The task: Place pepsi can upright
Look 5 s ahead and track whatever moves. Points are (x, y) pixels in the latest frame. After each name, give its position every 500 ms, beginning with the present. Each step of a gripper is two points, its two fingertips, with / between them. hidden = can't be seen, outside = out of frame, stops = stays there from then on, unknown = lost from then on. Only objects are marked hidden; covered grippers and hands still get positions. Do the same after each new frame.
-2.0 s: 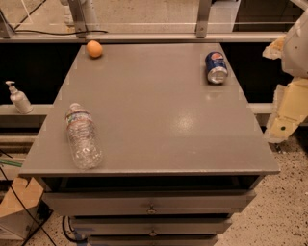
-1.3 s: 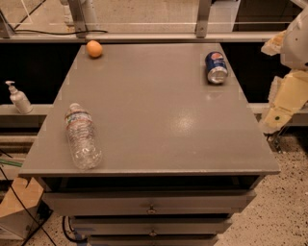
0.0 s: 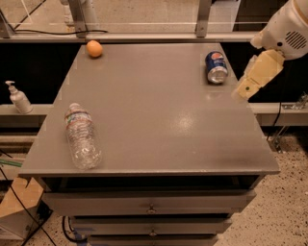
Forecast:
robot gripper with yellow fingers: (236, 97)/(252, 42) (226, 86)/(250, 43) (220, 74)/(250, 40) (213, 71)/(245, 42) (206, 68)/(239, 44) (198, 65)/(235, 46) (191, 63)/(234, 49) (189, 62)/(234, 54) (190, 64)/(231, 60) (193, 66)/(226, 62) (201, 62)/(224, 57)

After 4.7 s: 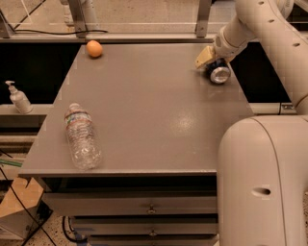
blue pepsi can: (217, 68) (222, 64) (225, 54) (228, 42) (234, 29) (232, 33) (232, 32) (232, 33) (230, 40) (226, 49) (222, 58)
robot gripper with yellow fingers: (197, 66)/(223, 61) (203, 61)/(224, 55) (206, 49)/(225, 42) (207, 35)/(225, 26) (212, 23)/(229, 10) (209, 28)/(227, 12) (211, 27)/(225, 10) (213, 26)/(225, 8) (213, 31)/(228, 14) (210, 40)/(226, 23) (208, 49)/(224, 33)

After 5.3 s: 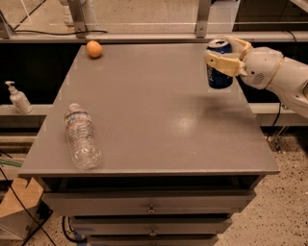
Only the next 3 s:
blue pepsi can: (219, 64) (221, 62) (223, 61) (225, 66) (226, 71) (226, 76) (227, 80)
robot gripper with yellow fingers: (206, 55)/(223, 39) (208, 55)/(222, 36) (210, 56)/(223, 36) (213, 61)/(225, 40) (214, 66)/(226, 46) (214, 71)/(228, 51) (214, 75)/(229, 55)

